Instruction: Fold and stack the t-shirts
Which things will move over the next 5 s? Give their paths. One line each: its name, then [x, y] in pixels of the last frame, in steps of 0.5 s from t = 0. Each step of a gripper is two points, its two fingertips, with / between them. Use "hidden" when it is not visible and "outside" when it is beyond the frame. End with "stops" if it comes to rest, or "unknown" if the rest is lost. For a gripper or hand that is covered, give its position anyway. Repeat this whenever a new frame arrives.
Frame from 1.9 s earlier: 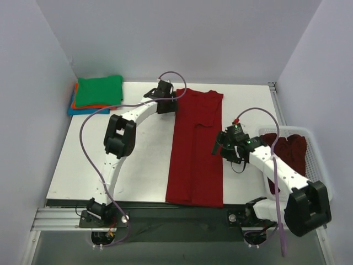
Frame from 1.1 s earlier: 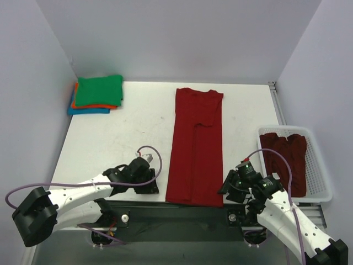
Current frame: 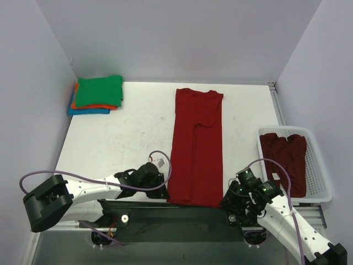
red t-shirt: [196, 149] [198, 145] [198, 133] [198, 128] [198, 125] [197, 124] [197, 124] [196, 122] [196, 121] [190, 126] [179, 142]
left gripper: [169, 198]/[167, 193] [180, 188]/[179, 186] [185, 156]/[184, 153] [183, 137]/[182, 134] [182, 126]/[180, 124] [173, 124]/[177, 120] [177, 124]/[183, 121] [179, 123]/[183, 120] [176, 123]/[180, 120] [167, 133]/[170, 129] [155, 147]/[158, 144]
right gripper: [220, 205]/[224, 208] [220, 191]/[222, 194] [217, 156]/[219, 158] [217, 138]/[219, 140] [218, 125]/[220, 128] [216, 121]/[223, 128] [206, 122]/[214, 128] [201, 122]/[208, 125] [202, 120]/[209, 123] [195, 124]/[202, 127] [183, 141]/[190, 144]

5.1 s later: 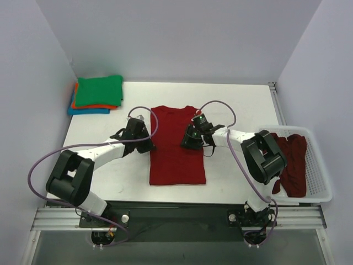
red t-shirt: [176, 146] [183, 145] [184, 143] [184, 142] [185, 143] [185, 143] [185, 143] [185, 143] [185, 143] [183, 149] [183, 155]
left gripper: [152, 150]/[156, 147] [153, 150]/[156, 147] [156, 148]/[159, 145] [156, 148]/[159, 145] [147, 144]/[153, 141] [152, 170]/[158, 167] [158, 181]/[163, 177] [160, 182]/[164, 179] [161, 183]/[163, 180] [159, 190]/[161, 187] [156, 195]/[158, 193]
right gripper: [180, 145]/[188, 148] [192, 138]/[200, 142] [198, 139]/[205, 143] [202, 141]/[209, 145] [206, 142]/[213, 147] [214, 168]/[220, 174] [210, 176]/[217, 180] [210, 176]/[215, 179] [212, 177]/[215, 179] [212, 183]/[215, 185] [212, 188]/[215, 191]

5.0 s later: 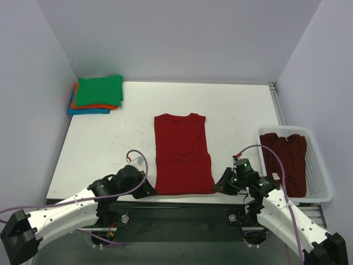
red t-shirt: [183, 155] [182, 145] [183, 132] [182, 123] [179, 123] [179, 126] [182, 139] [184, 160] stops
left gripper: [156, 195]/[158, 193] [160, 166]/[162, 164] [163, 130]/[165, 128] [155, 116]/[158, 113] [149, 117]/[154, 110] [144, 125]/[151, 118] [145, 136]/[153, 129] [150, 148]/[157, 143] [151, 150]/[158, 146] [155, 150]/[160, 145] [157, 146]/[162, 142]
right gripper: [212, 188]/[215, 191] [208, 158]/[211, 160] [203, 117]/[206, 119] [197, 100]/[201, 103] [193, 105]/[203, 111] [179, 121]/[191, 121] [180, 147]/[192, 147] [181, 168]/[193, 168] [190, 152]/[201, 154] [201, 139]/[210, 144] [201, 140]/[208, 143]

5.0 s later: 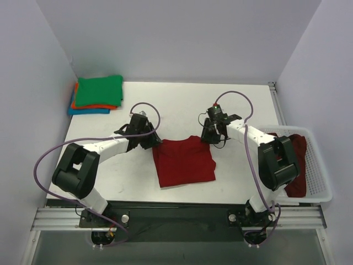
red t-shirt: [184, 162] [184, 162] [182, 157] [180, 154] [180, 154] [180, 154] [180, 154] [183, 153] [166, 134] [141, 106] [121, 86]
left gripper: [157, 146]/[162, 142] [157, 144]/[161, 141] [149, 144]/[154, 141] [141, 145]/[149, 139] [141, 148]/[152, 142] [148, 157]/[159, 150] [152, 157]/[161, 151] [158, 153]/[163, 149] [150, 118]/[153, 114] [131, 83]/[133, 79] [115, 70]/[117, 64]
right gripper: [201, 140]/[208, 143] [202, 139]/[207, 142] [199, 132]/[207, 135] [196, 127]/[206, 130] [195, 129]/[204, 131] [199, 131]/[205, 133] [199, 133]/[204, 135] [199, 133]/[204, 135] [199, 137]/[206, 140] [198, 150]/[206, 152] [199, 165]/[208, 166]

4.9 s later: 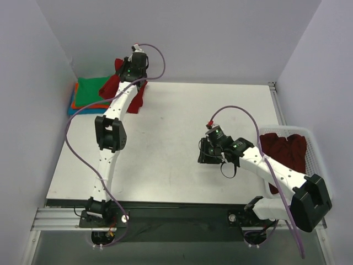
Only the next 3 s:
red t-shirt: [125, 88] [113, 82] [109, 83] [105, 84] [101, 85] stops
left gripper: [119, 72]/[121, 67] [105, 65]/[108, 58] [86, 63]/[99, 57] [68, 62]/[90, 56] [56, 64]/[85, 58] [82, 84]/[113, 78] [129, 114]/[158, 112]
right gripper: [199, 162]/[207, 163] [201, 171]/[209, 171] [198, 171]/[207, 172] [195, 172]/[205, 172] [193, 171]/[203, 171] [196, 165]/[206, 165] [204, 160]/[214, 162]

